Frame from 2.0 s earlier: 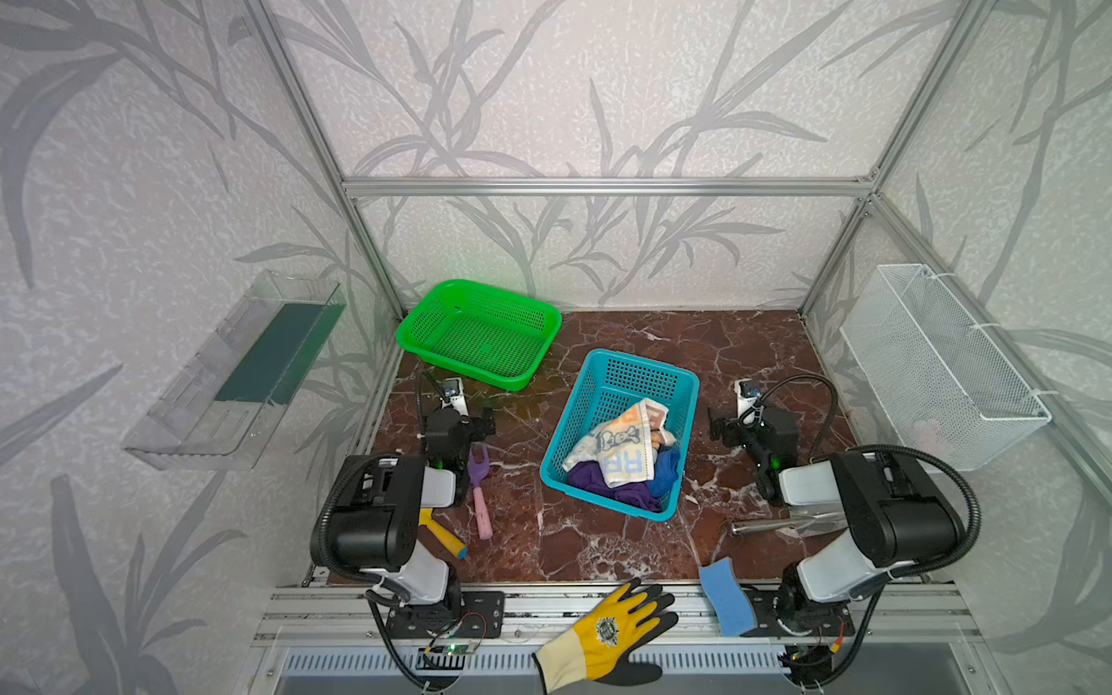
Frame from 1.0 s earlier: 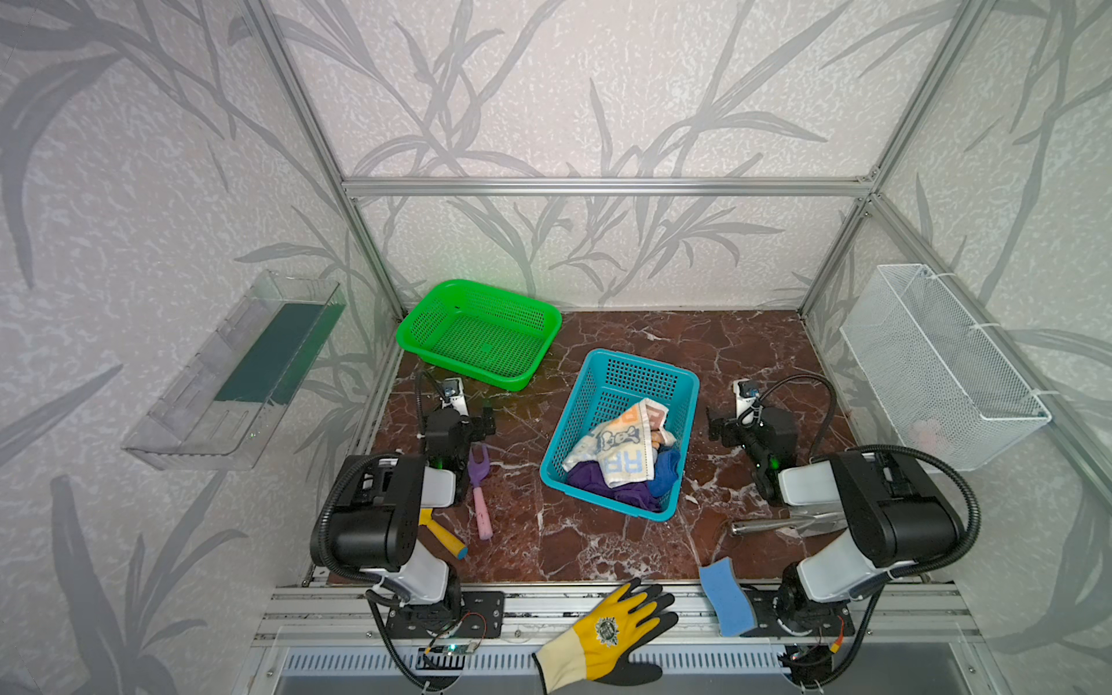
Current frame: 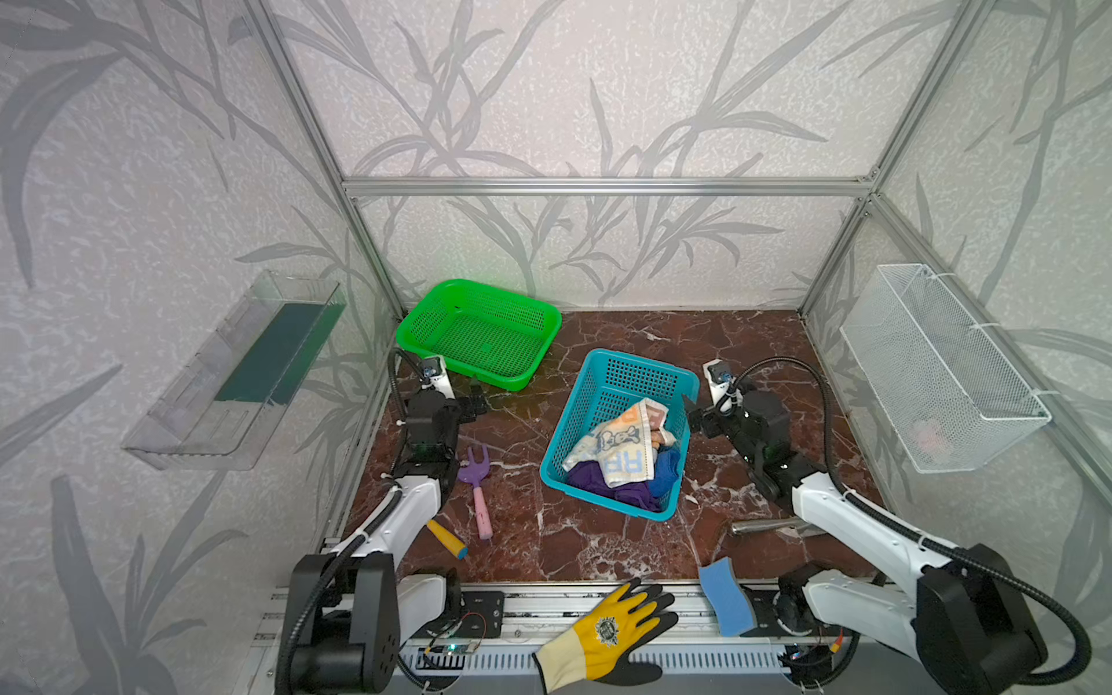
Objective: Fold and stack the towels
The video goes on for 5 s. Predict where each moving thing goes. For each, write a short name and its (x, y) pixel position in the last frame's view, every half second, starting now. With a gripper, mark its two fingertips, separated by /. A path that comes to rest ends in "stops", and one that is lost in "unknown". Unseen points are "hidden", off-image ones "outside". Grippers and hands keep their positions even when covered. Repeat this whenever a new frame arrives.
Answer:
teal plastic basket: (622, 433) (622, 433) (622, 432) (636, 420) (691, 383) (734, 371) (755, 366) stops
cream towel with rabbit lettering: (622, 443) (622, 443) (623, 442) (637, 431) (691, 395) (732, 382) (752, 375) (754, 376) (753, 377) (751, 369) (687, 358)
purple towel: (612, 485) (612, 485) (612, 485) hidden hidden (758, 407) stops
blue towel: (653, 467) (653, 467) (654, 467) (668, 455) (721, 414) (766, 393) (786, 383) (787, 382) (787, 382) (787, 382) (778, 382)
left gripper: (414, 387)/(481, 387) (443, 391)/(507, 391) (455, 393)/(518, 393) stops
right gripper: (685, 405)/(737, 393) (614, 474)/(639, 447) (564, 508)/(577, 481) (581, 488)/(588, 472) (638, 445)/(643, 431) (700, 436)/(705, 424) (720, 412)/(732, 398) (731, 389)/(752, 380) (742, 383)/(753, 379) (755, 357)/(760, 353) (688, 345)/(693, 340)

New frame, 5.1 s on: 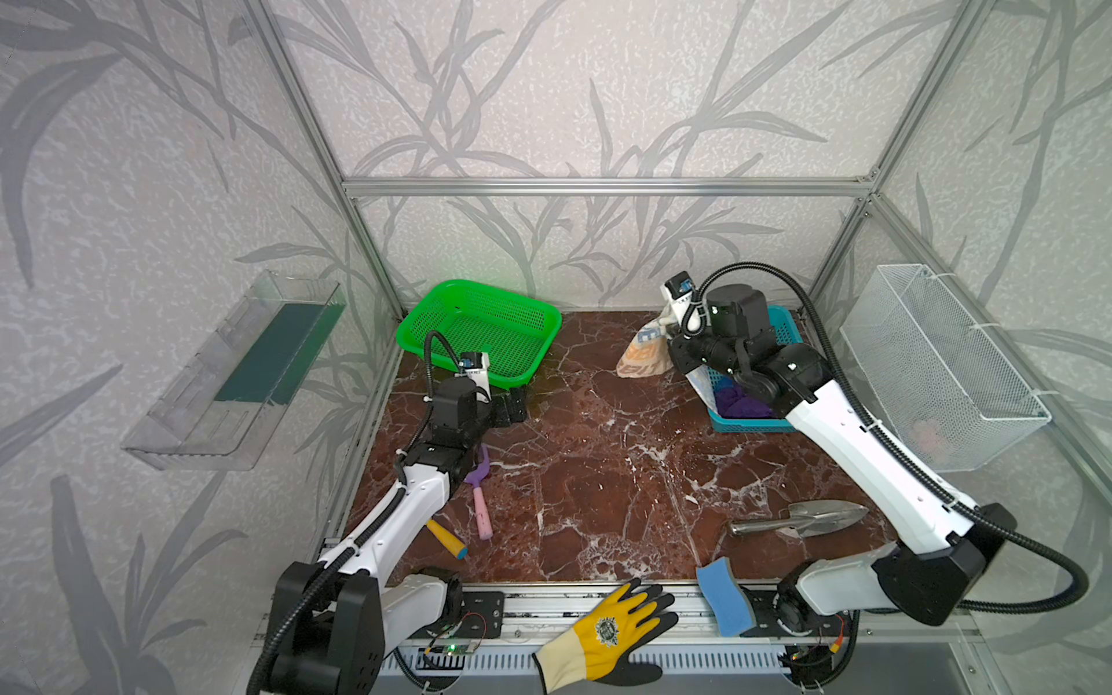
cream towel with rabbit lettering: (669, 354) (637, 403) (636, 419) (634, 422) (634, 422) (634, 423) stops
left gripper: (459, 391)/(523, 389) (453, 384)/(519, 383) (471, 391)/(532, 394) (530, 398)/(576, 415) (586, 399)/(619, 421) (608, 411)/(628, 429) (608, 425)/(623, 439) (601, 435)/(617, 447) (595, 425)/(614, 442) (592, 400)/(615, 420) (591, 410)/(612, 430)
right gripper: (669, 342)/(674, 337) (634, 413)/(639, 407) (626, 460)/(633, 449) (646, 450)/(658, 427) (664, 434)/(672, 412) (661, 436)/(671, 415) (642, 436)/(653, 419) (633, 437)/(642, 426) (636, 451)/(641, 444) (642, 472)/(647, 465) (638, 459)/(647, 448)

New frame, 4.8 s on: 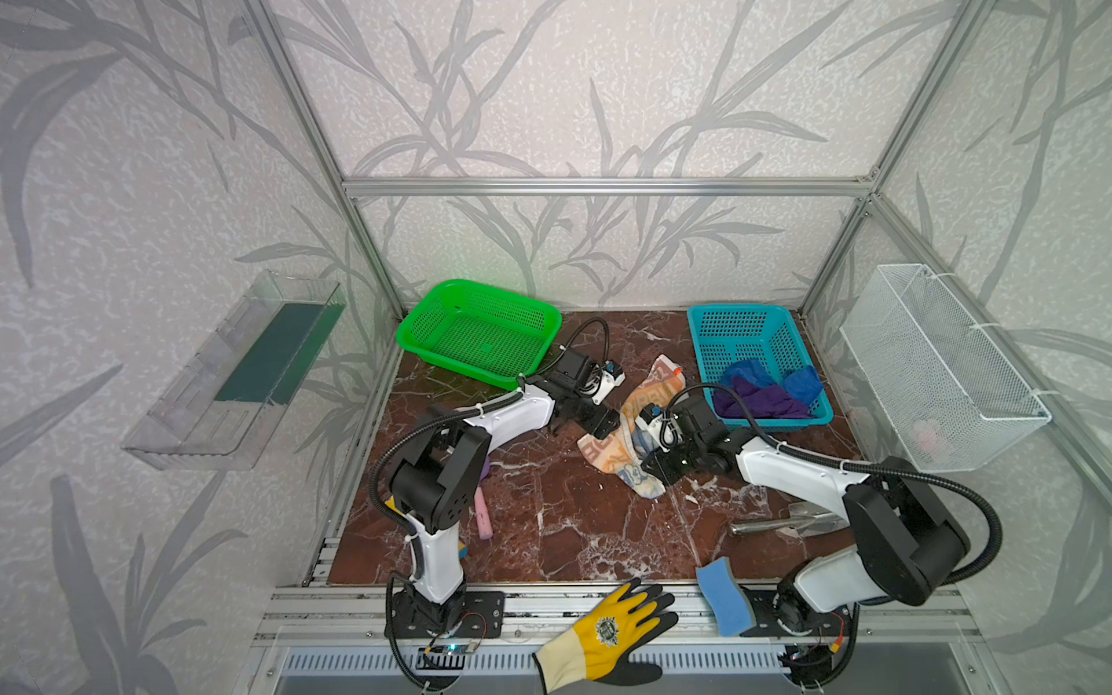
left gripper: (596, 410)/(615, 429) (584, 410)/(606, 431) (553, 400)/(586, 419) (546, 394)/(582, 414) (547, 398)/(582, 417) (558, 408)/(580, 434) (577, 420)/(591, 447) (587, 430)/(594, 452) (585, 436)/(589, 448) (579, 440)/(583, 443) (564, 447)/(567, 451)
right gripper: (643, 469)/(650, 460) (631, 445)/(643, 429) (625, 435)/(637, 423) (622, 438)/(632, 427) (620, 448)/(627, 441) (619, 462)/(624, 455) (621, 463)/(626, 458) (622, 464)/(627, 459) (623, 464)/(628, 459) (623, 464)/(629, 458) (611, 477)/(620, 464)

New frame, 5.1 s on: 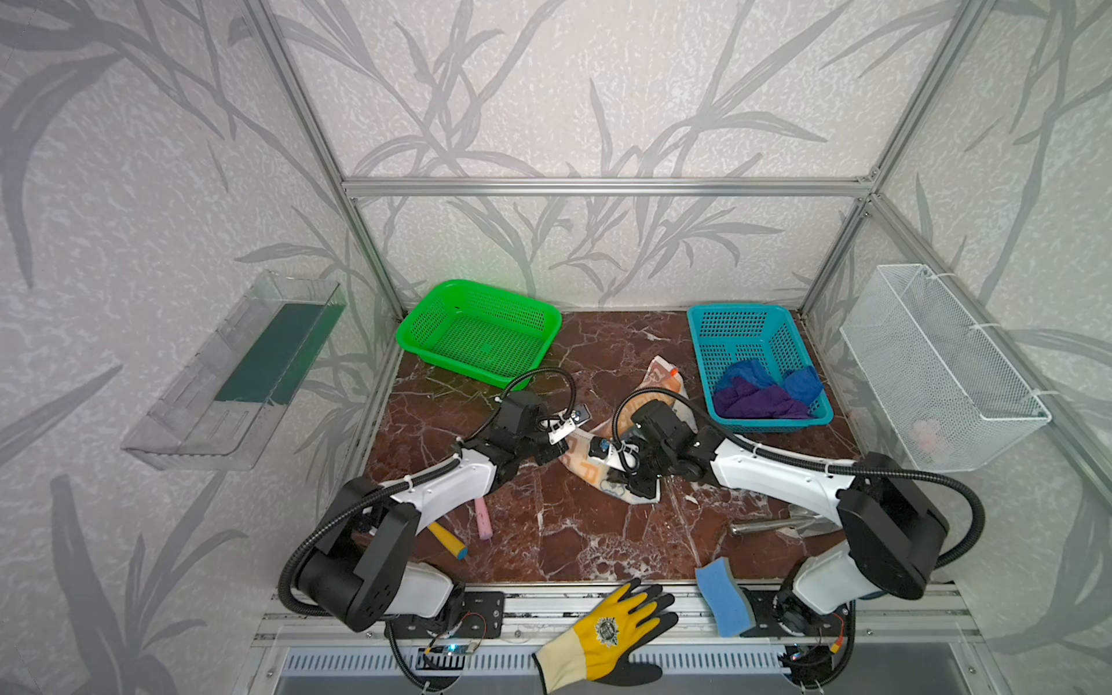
cream towel with rabbit lettering: (631, 438) (617, 431) (615, 429) (615, 429) (615, 429) (615, 431) (615, 430) (622, 382) (606, 342) (605, 374) (604, 412)
left gripper: (561, 448)/(565, 452) (549, 433)/(553, 436) (549, 433)/(553, 436) (549, 433)/(553, 436) (549, 433)/(553, 436) (549, 433)/(553, 436) (549, 430)/(553, 433) (553, 354)/(557, 358) (546, 303)/(549, 307) (530, 301)/(533, 306) (535, 308)/(538, 313)
right gripper: (610, 480)/(619, 466) (615, 462)/(627, 448) (619, 475)/(627, 458) (618, 469)/(627, 454) (613, 471)/(621, 458) (610, 475)/(616, 467) (615, 465)/(621, 460) (649, 365)/(653, 360) (676, 303)/(680, 298) (696, 309)/(700, 304) (684, 318)/(687, 313)

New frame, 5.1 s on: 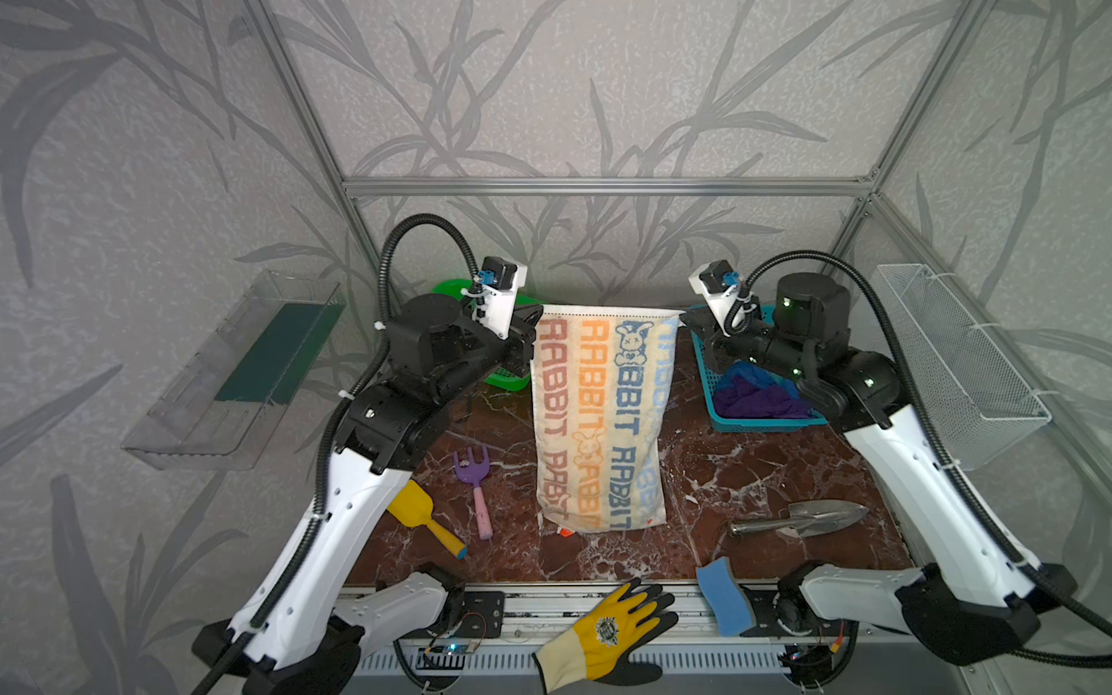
cream towel with rabbit lettering: (603, 419) (608, 414) (610, 414) (610, 431) (612, 440) stops
left gripper: (537, 309)/(540, 314) (557, 320)/(561, 324) (565, 339)/(569, 342) (567, 373)/(570, 376) (569, 395)/(573, 399) (572, 418)/(576, 421) (570, 434)/(573, 438) (572, 448)/(575, 451) (574, 461)/(578, 464) (571, 474)/(574, 477) (566, 471)/(577, 478)
right gripper: (679, 320)/(683, 314) (664, 326)/(667, 321) (660, 348)/(663, 343) (661, 383)/(665, 377) (660, 417)/(664, 412) (667, 441)/(671, 436) (664, 451)/(668, 446) (661, 462)/(664, 457) (658, 469)/(662, 464) (659, 477)/(663, 472) (658, 467)/(668, 458)

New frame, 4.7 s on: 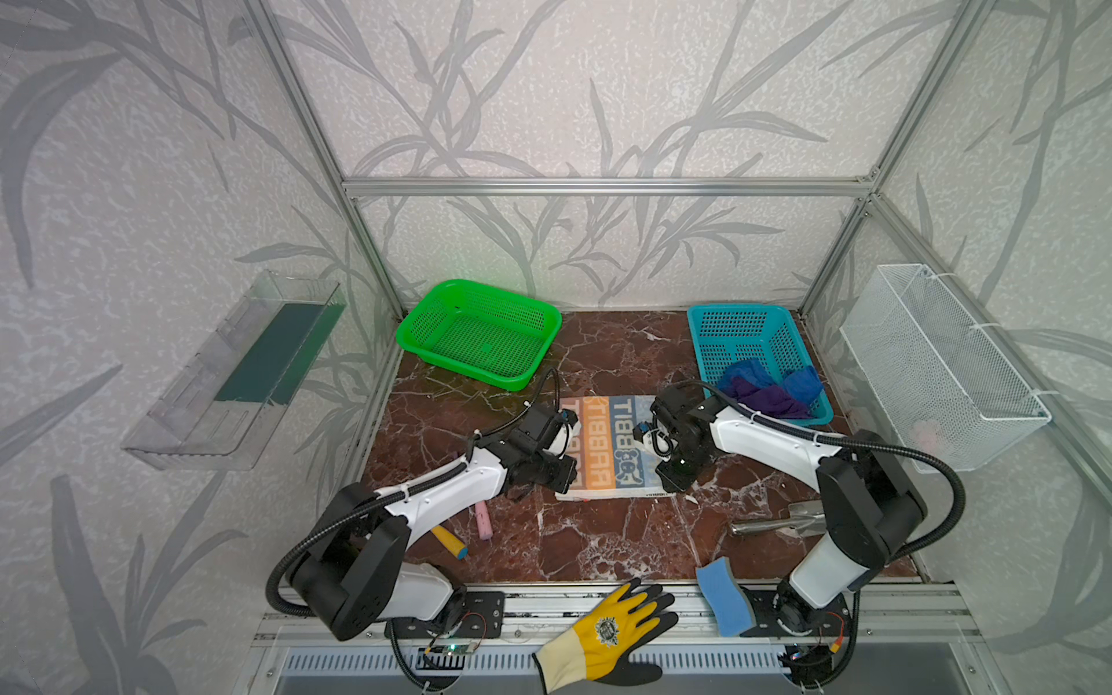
left gripper: (568, 480)/(572, 483) (565, 466)/(580, 474) (568, 423)/(587, 431) (565, 402)/(583, 407) (559, 403)/(573, 407) (558, 405)/(569, 408) (559, 405)/(566, 407) (559, 404)/(565, 406) (559, 404)/(565, 406) (558, 404)/(563, 406) (550, 401)/(555, 403)
right gripper: (660, 481)/(665, 476) (657, 457)/(669, 447) (652, 417)/(668, 416) (646, 394)/(663, 398) (644, 392)/(660, 397) (646, 396)/(660, 400) (649, 400)/(658, 402) stops

